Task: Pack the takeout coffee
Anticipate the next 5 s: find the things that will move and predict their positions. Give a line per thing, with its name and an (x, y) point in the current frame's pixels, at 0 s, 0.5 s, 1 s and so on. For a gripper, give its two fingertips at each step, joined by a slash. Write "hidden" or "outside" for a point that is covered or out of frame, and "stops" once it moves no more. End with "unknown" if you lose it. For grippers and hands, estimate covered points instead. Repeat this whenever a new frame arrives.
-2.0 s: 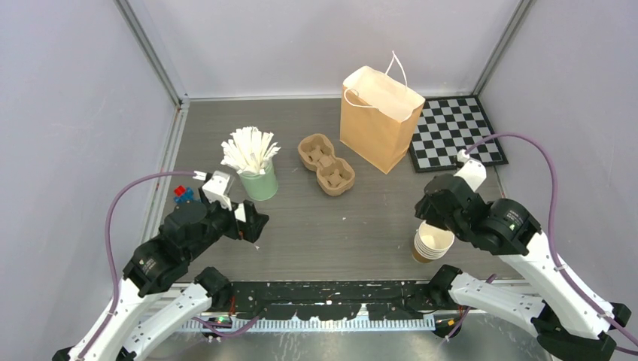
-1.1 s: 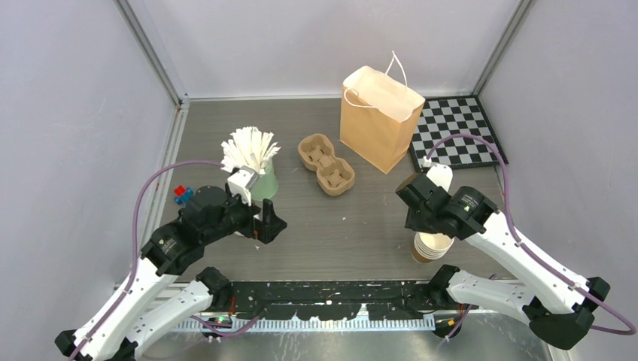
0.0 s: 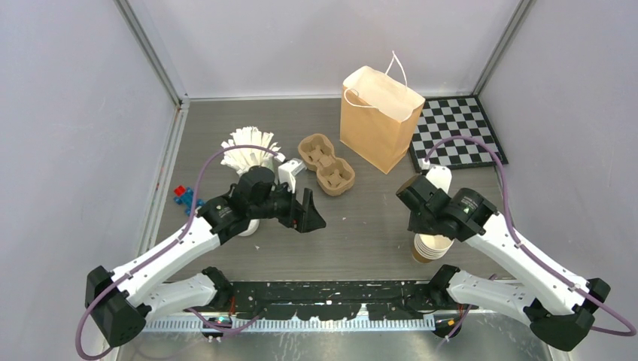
robot's left gripper: (308, 214)/(325, 223) (323, 221)/(338, 230) (348, 224)/(361, 231) (372, 227)/(384, 230) (384, 230)/(395, 233) (400, 230)/(409, 230) (409, 230)/(417, 229) (409, 232)/(417, 231) stops
robot's right gripper: (414, 223)/(420, 224) (420, 229)/(423, 229) (423, 226)/(423, 226) (419, 230)/(424, 230) (421, 231)/(421, 231) (422, 231)/(423, 231) (421, 231)/(422, 231) (419, 232)/(419, 232) (420, 232)/(420, 232) (421, 229)/(422, 229) (428, 224)/(428, 224)

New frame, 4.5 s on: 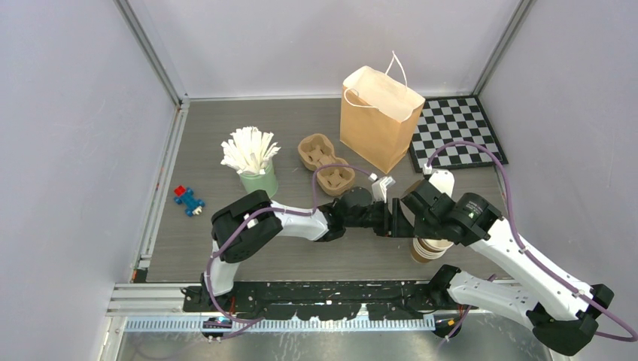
brown paper cup: (434, 236) (437, 234) (435, 236) (434, 239) (434, 240) (434, 240) (424, 233) (418, 227) (418, 225) stops
stack of paper cups: (430, 243) (430, 243) (433, 241) (432, 242) (432, 243) (431, 244) (422, 238) (415, 232) (414, 229) (414, 226) (418, 223)
robot's left gripper: (409, 233)/(418, 234) (410, 234)/(420, 235) (408, 233)/(418, 235) (409, 231)/(419, 233) (408, 231)/(419, 233) (409, 230)/(420, 232) (392, 221)/(403, 222) (392, 222)/(402, 223) (394, 223)/(404, 223) (398, 223)/(407, 223) (400, 222)/(409, 222)
robot's right gripper: (421, 229)/(422, 229) (428, 224)/(428, 224) (427, 225)/(431, 226) (421, 233)/(427, 233) (420, 234)/(426, 234) (423, 234)/(423, 234) (412, 224)/(412, 224) (405, 215)/(405, 215) (406, 214)/(406, 214) stops

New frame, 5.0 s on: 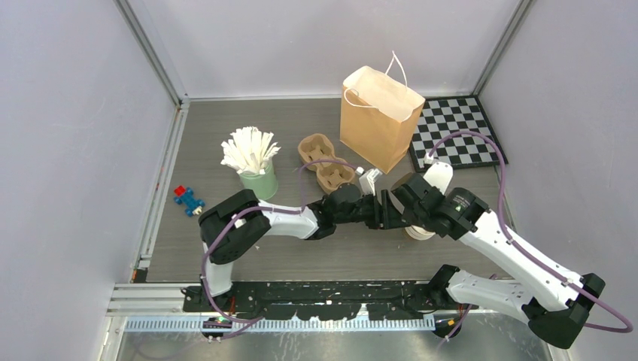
brown paper cup: (420, 221) (425, 216) (441, 211) (421, 198) (369, 213) (339, 229) stops
robot's left gripper: (400, 222)/(409, 222) (404, 219)/(413, 219) (403, 217)/(414, 218) (368, 190)/(393, 191) (266, 181)/(297, 179) (242, 212)/(269, 211) (249, 217)/(266, 216) (252, 214)/(267, 214) (254, 214)/(260, 214) stops
robot's right gripper: (411, 213)/(411, 213) (418, 207)/(418, 207) (436, 201)/(436, 201) (423, 190)/(423, 190) (355, 208)/(355, 208) (327, 232)/(327, 231) (329, 224)/(337, 221) (343, 214)/(351, 211) (348, 212)/(357, 209) stops

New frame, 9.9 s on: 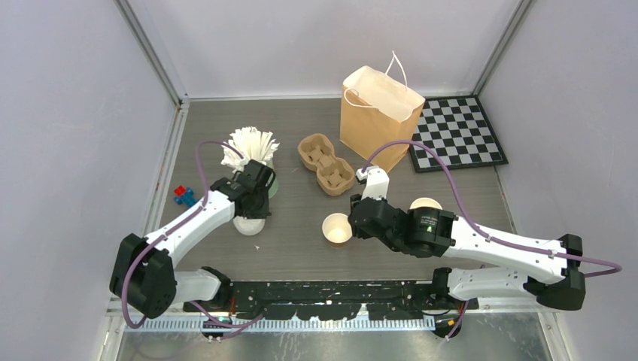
robot's right gripper: (350, 218)/(358, 216) (345, 219)/(353, 217) (297, 217)/(308, 214) (280, 214)/(294, 213) (261, 219)/(275, 218) (258, 219)/(270, 218) (260, 220)/(271, 219) (261, 219)/(272, 219) (265, 220)/(276, 220) (270, 217)/(280, 217) (272, 217)/(282, 217)

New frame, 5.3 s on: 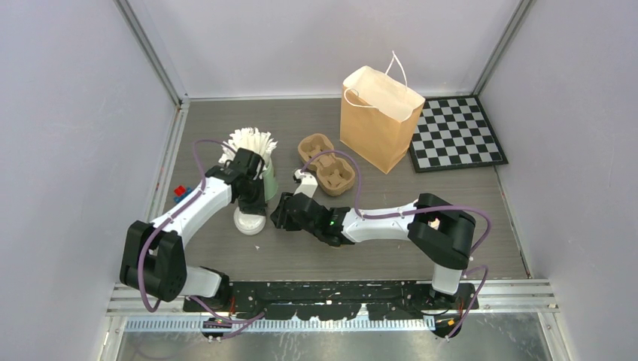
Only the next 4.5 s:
robot's left gripper: (263, 213)/(264, 213) (261, 217)/(262, 217) (261, 218)/(261, 218) (260, 218)/(261, 217) (261, 217)/(261, 217) (261, 217)/(262, 217) (260, 218)/(261, 218) (258, 217)/(258, 217) (246, 216)/(251, 214) (226, 228)/(236, 218)
robot's right gripper: (272, 217)/(282, 216) (272, 216)/(282, 216) (266, 217)/(277, 217) (263, 222)/(273, 221) (261, 228)/(271, 227) (260, 227)/(270, 226) (261, 226)/(271, 225) (263, 226)/(273, 225) (272, 218)/(282, 217) (279, 214)/(289, 213)

